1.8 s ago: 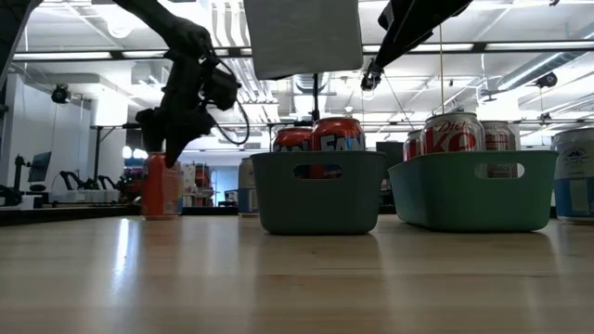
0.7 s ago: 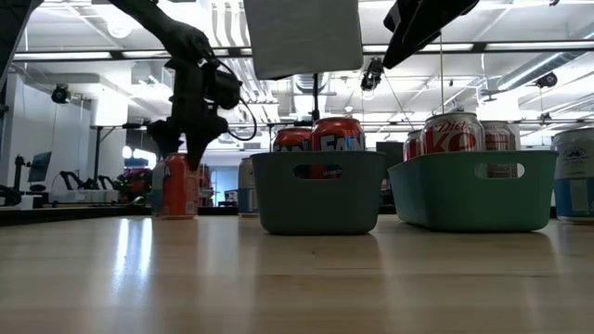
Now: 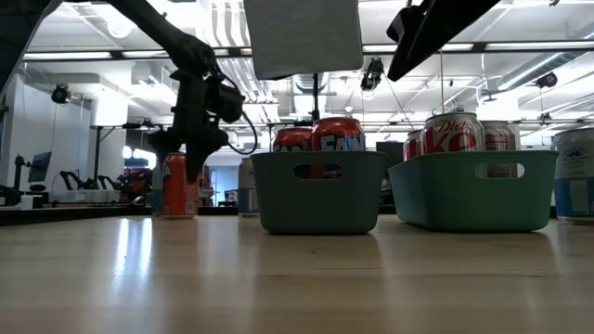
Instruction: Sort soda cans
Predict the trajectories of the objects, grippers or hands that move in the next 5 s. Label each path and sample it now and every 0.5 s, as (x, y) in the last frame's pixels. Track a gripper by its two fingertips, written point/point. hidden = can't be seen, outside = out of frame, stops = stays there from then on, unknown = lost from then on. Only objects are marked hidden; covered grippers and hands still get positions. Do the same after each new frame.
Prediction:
orange Fanta can: (180, 186) (170, 183) (199, 137) (228, 92) (250, 70) (263, 81) (276, 93) (282, 107) (282, 122) (283, 138) (287, 170)
left gripper: (163, 176)/(191, 184) (160, 173)/(179, 179) (189, 128)/(205, 128) (218, 83)/(231, 77) (241, 62)/(253, 51) (252, 76)/(268, 64) (264, 91)/(283, 77) (270, 105)/(291, 89) (272, 120)/(294, 101) (273, 134)/(296, 114) (271, 138)/(287, 119)
right gripper: (393, 82)/(387, 76) (394, 84)/(389, 79) (411, 86)/(398, 87) (427, 87)/(407, 95) (439, 89)/(416, 100) (446, 90)/(423, 101) (454, 91)/(430, 102) (445, 94)/(425, 102) (425, 97)/(411, 100) (406, 101)/(398, 97) (387, 101)/(382, 96)

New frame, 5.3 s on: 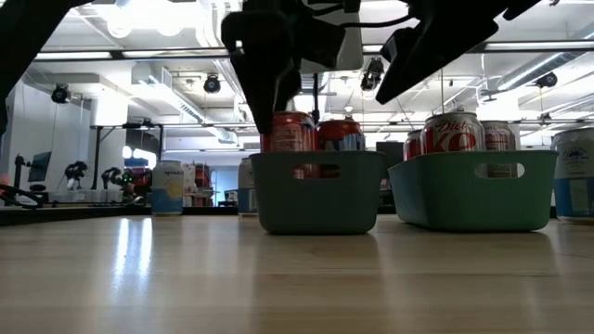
orange Fanta can: (289, 172) (290, 172) (291, 172) (291, 172) (295, 172) (301, 171) stops
blue-gray plastic basket: (317, 192) (317, 192) (317, 192) (317, 192) (326, 192) (334, 192) stops
left gripper: (265, 135)/(278, 119) (246, 109)/(255, 97) (242, 110)/(240, 103) (246, 151)/(241, 142) (245, 164)/(240, 156) (244, 167)/(241, 160) (249, 168)/(247, 161) (245, 178)/(250, 173) (231, 175)/(238, 169) (215, 153)/(223, 144) (175, 129)/(180, 123)
right gripper: (381, 105)/(376, 98) (419, 80)/(402, 84) (371, 99)/(365, 92) (309, 126)/(300, 114) (293, 139)/(286, 129) (302, 146)/(299, 138) (350, 146)/(347, 139) (347, 157)/(342, 150) (365, 107)/(360, 101) (417, 97)/(410, 93) (401, 102)/(384, 104)

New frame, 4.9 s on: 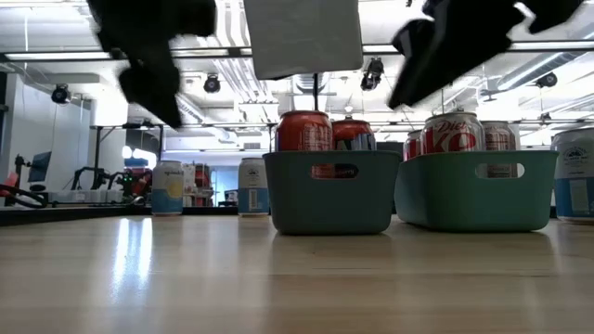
yellow plastic basket: hidden hidden hidden hidden (4, 193) (85, 186) (123, 178) (139, 184) (155, 189) (168, 194) (171, 194)
left gripper: (175, 129)/(180, 123) outside outside outside (13, 186)/(22, 178) (180, 181)/(185, 180) (206, 169)/(212, 169) (216, 166)/(225, 164) (226, 162)/(239, 158) (223, 163)/(242, 158) (166, 178)/(202, 175)
right gripper: (408, 106)/(391, 109) (372, 85)/(356, 87) (349, 65)/(337, 64) (335, 46)/(328, 38) (328, 53)/(323, 42) (329, 109)/(322, 96) (338, 108)/(332, 96) (338, 108)/(332, 96) (338, 108)/(332, 96) (340, 111)/(333, 100) (351, 126)/(342, 115)

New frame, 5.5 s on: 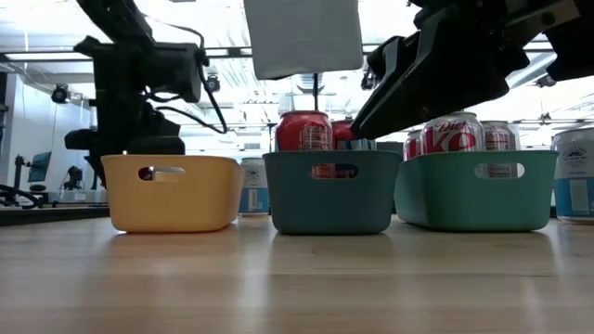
left gripper: (110, 193)/(162, 193) (140, 167)/(176, 166) (170, 140)/(189, 138) (175, 141)/(188, 137) (167, 173)/(181, 171) (165, 174)/(178, 172) (136, 181)/(148, 178) (121, 184)/(133, 181) (162, 119)/(174, 112) (195, 119)/(210, 114) (193, 166)/(212, 164)
right gripper: (363, 140)/(352, 131) (368, 144)/(354, 135) (373, 148)/(356, 140) (377, 151)/(358, 144) (375, 150)/(357, 143) (375, 150)/(357, 143) (375, 150)/(357, 143) (375, 150)/(357, 143) (371, 130)/(355, 122) (355, 101)/(345, 92) (345, 84)/(338, 74)

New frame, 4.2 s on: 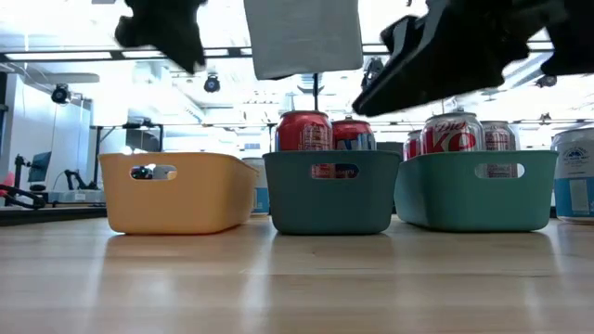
left gripper: (191, 75)/(203, 67) (197, 149)/(214, 146) (188, 169)/(207, 167) (178, 174)/(196, 171) (179, 169)/(193, 165) (199, 132)/(221, 126) (217, 138)/(244, 134) (241, 161)/(265, 159) (251, 168)/(277, 166) (252, 173)/(277, 169) (256, 173)/(277, 169)
right gripper: (368, 117)/(354, 109) (347, 90)/(339, 81) (347, 83)/(340, 73) (350, 82)/(343, 72) (350, 83)/(343, 72) outside outside (369, 22)/(353, 6) (343, 52)/(322, 42) (337, 61)/(317, 53) (336, 69)/(317, 62)

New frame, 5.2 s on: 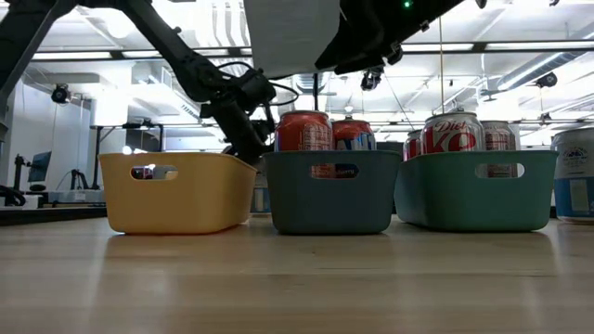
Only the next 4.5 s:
white and blue Spindrift can: (261, 186) (247, 126) (212, 93) (205, 135) (201, 166) (204, 174) (213, 175) stops
left gripper: (257, 173)/(277, 169) (236, 122)/(269, 121) (192, 89)/(231, 74) (186, 131)/(230, 121) (185, 159)/(228, 153) (190, 165)/(231, 159) (197, 168)/(245, 164) (206, 167)/(253, 165) (211, 151)/(241, 148) (192, 132)/(199, 122)

